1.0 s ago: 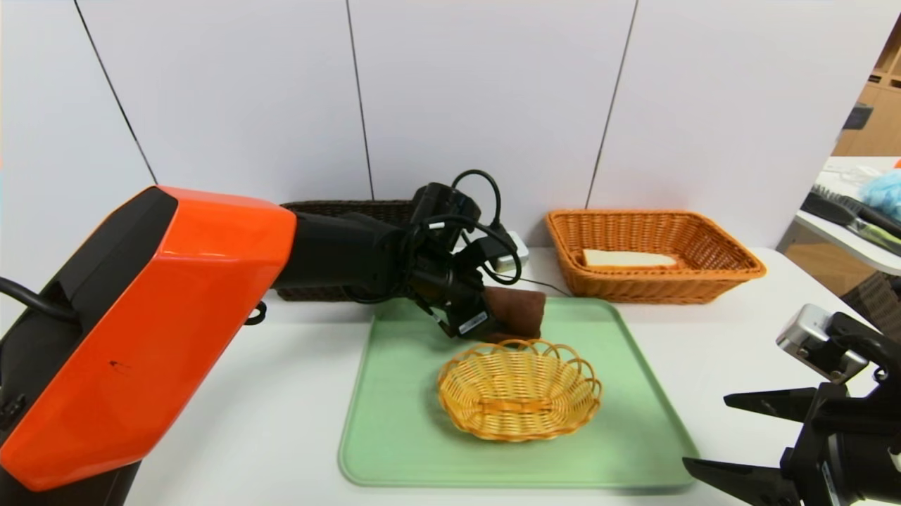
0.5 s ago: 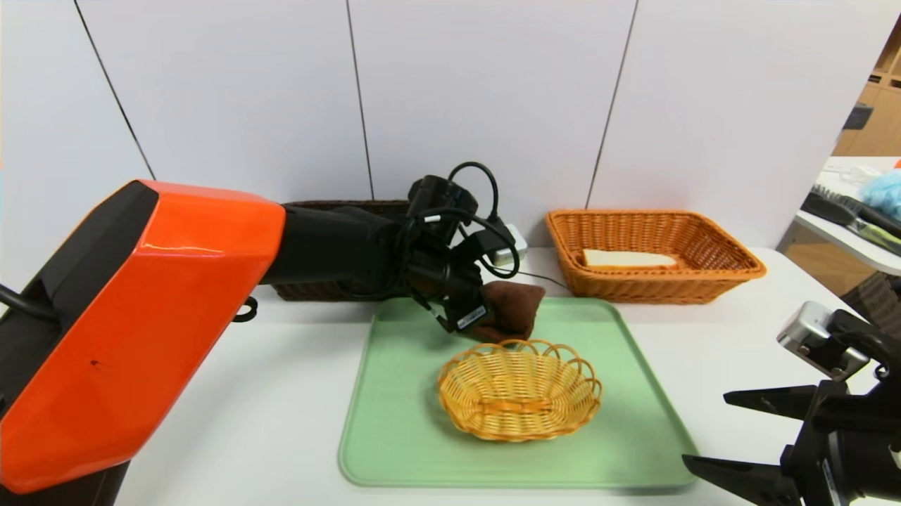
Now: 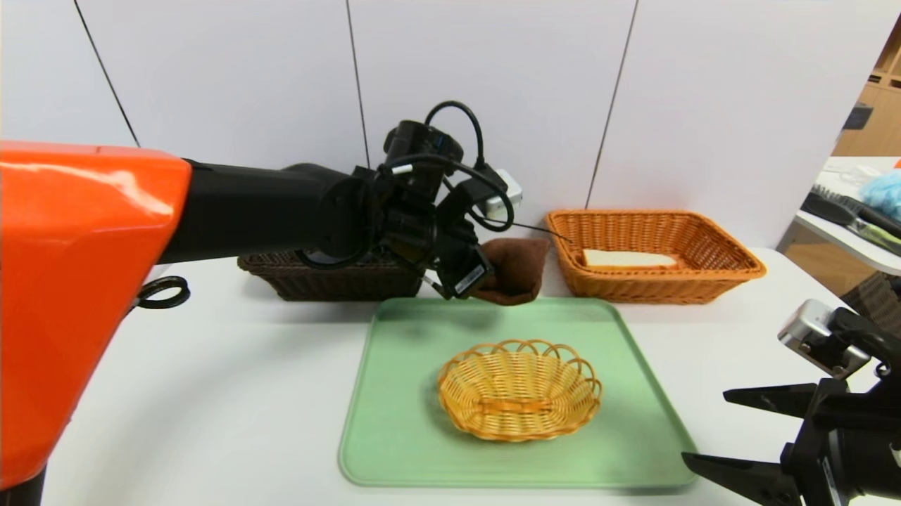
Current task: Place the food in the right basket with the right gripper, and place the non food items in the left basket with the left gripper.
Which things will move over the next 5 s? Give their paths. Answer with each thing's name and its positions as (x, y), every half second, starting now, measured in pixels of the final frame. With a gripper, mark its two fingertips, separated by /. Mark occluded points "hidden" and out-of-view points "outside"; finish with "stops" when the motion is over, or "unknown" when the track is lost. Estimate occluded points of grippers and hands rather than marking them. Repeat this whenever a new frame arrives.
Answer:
brown rolled towel: (508, 270) (439, 204) (394, 203) (380, 220) (383, 236) (383, 242) (383, 248) stops
robot's left gripper: (494, 252)/(501, 263) (431, 182)/(440, 190) (365, 183)/(374, 190) (367, 214)/(375, 220) (371, 225)/(378, 231) (362, 215)/(388, 235) (355, 180)/(394, 203) (316, 156)/(369, 174) (227, 182)/(300, 200) (126, 223)/(220, 241) outside/(108, 339)
robot's right gripper: (692, 439)/(737, 381) (689, 433)/(735, 375) (688, 434)/(734, 377) (687, 435)/(733, 378) (686, 435)/(732, 378) (687, 434)/(733, 377) (687, 429)/(734, 373) (710, 400)/(763, 349) (754, 382)/(813, 329) (832, 362)/outside outside

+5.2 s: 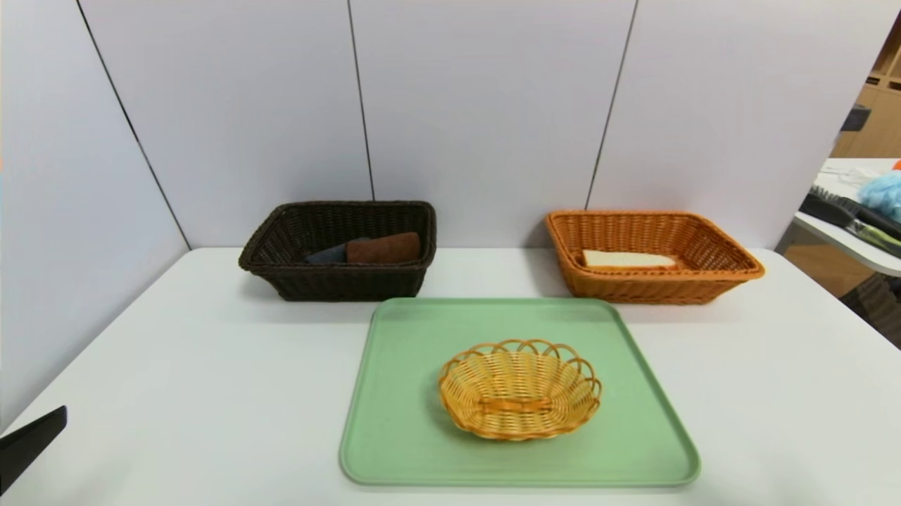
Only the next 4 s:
robot's left gripper: outside/(61, 388) outside/(6, 482) outside outside outside outside outside stops

